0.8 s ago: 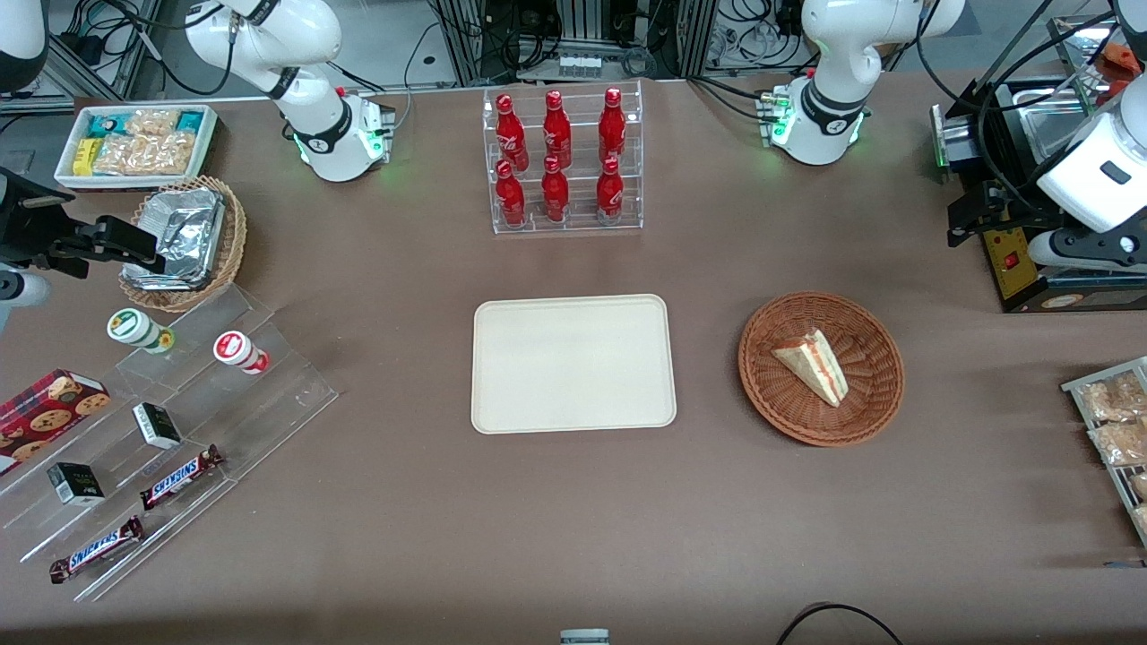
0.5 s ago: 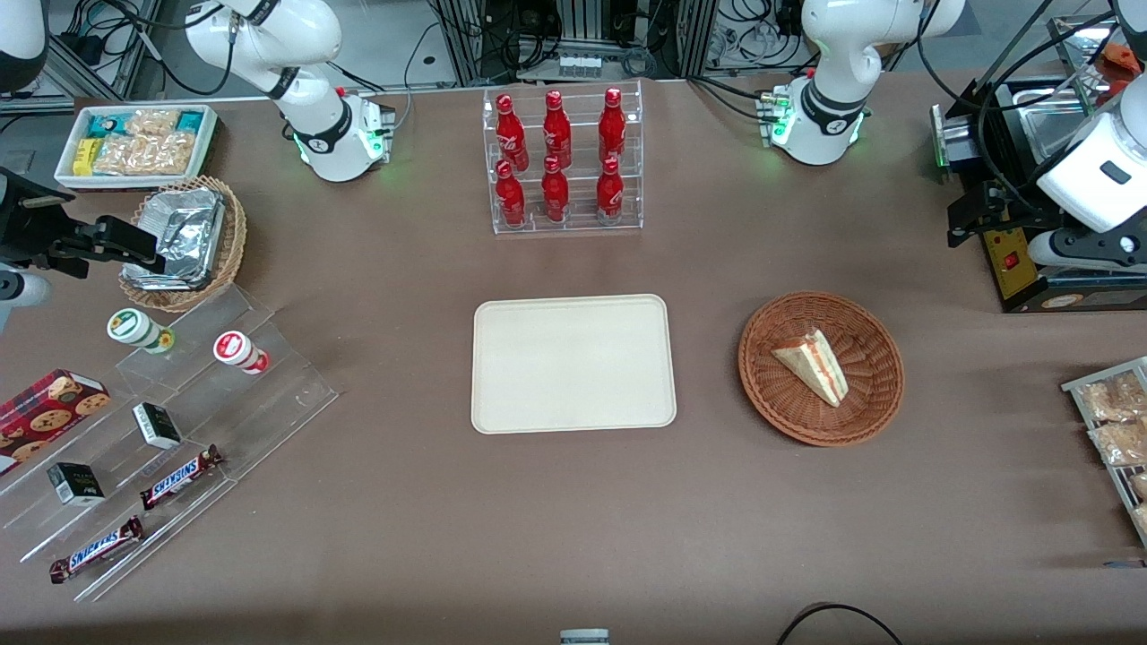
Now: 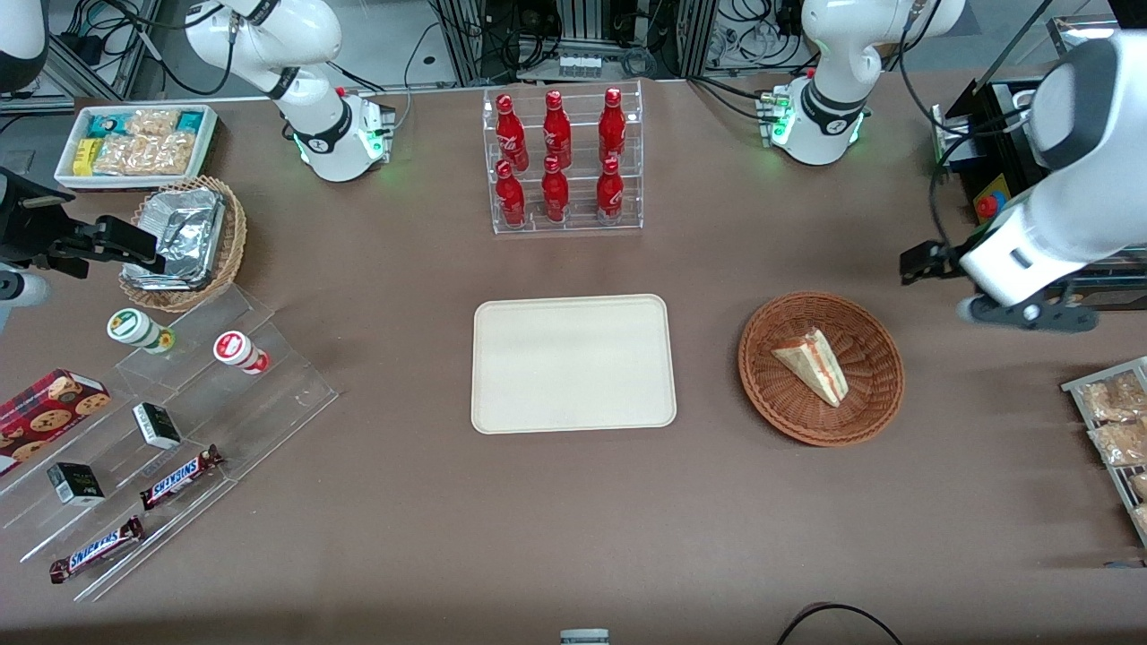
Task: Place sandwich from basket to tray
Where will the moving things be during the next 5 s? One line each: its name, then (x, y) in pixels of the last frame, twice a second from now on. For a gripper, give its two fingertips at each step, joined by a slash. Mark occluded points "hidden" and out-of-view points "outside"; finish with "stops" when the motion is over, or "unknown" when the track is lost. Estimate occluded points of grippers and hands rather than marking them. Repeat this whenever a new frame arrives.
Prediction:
triangular sandwich: (814, 366) (814, 366) (814, 366) (814, 366) (814, 366) (814, 365) (815, 364) (813, 361) (790, 356) (696, 361) (608, 362)
gripper: (907, 278)/(974, 285) (875, 302)/(935, 309) (837, 329)/(891, 321) (817, 357)/(858, 328) (804, 360)/(838, 327) (797, 365)/(829, 331) (796, 363)/(817, 339) (808, 347)/(815, 340) (793, 338)/(799, 333) (684, 335)/(692, 332) (596, 333)/(604, 331)

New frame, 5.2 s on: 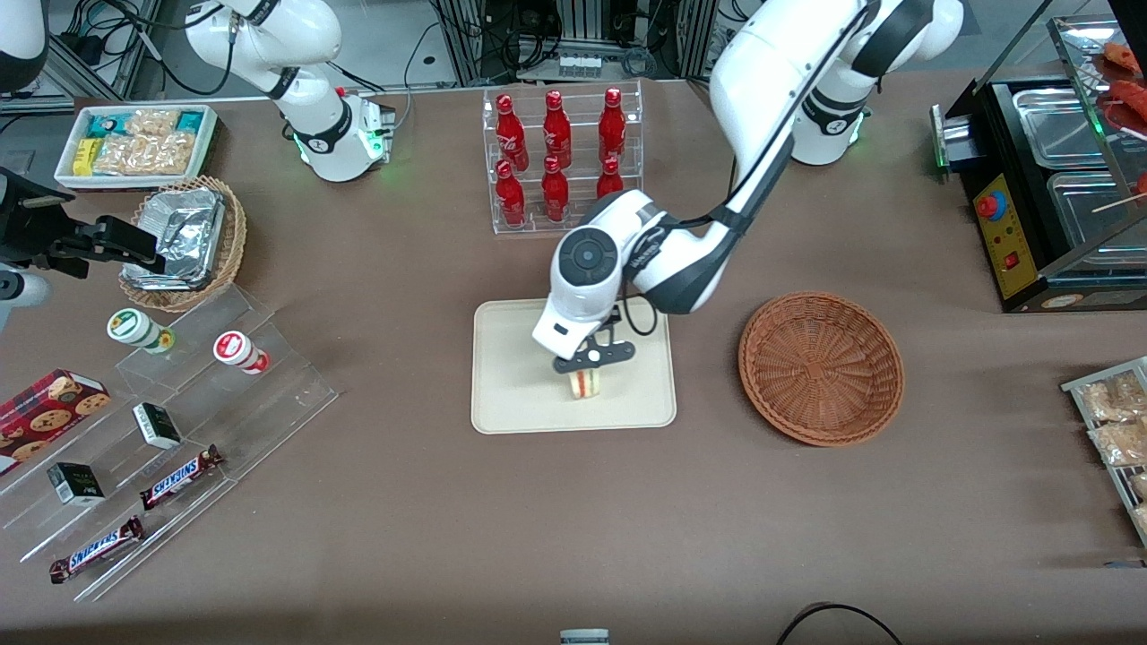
gripper: (576, 335)/(583, 334) (560, 338)/(568, 336) (565, 321)/(573, 320) (568, 326)/(575, 325) (569, 339)/(576, 337) (553, 345)/(585, 338) (545, 340)/(596, 331) (592, 369)/(646, 355) (709, 360)/(767, 353) (849, 313)/(912, 316) (952, 253)/(1023, 257)

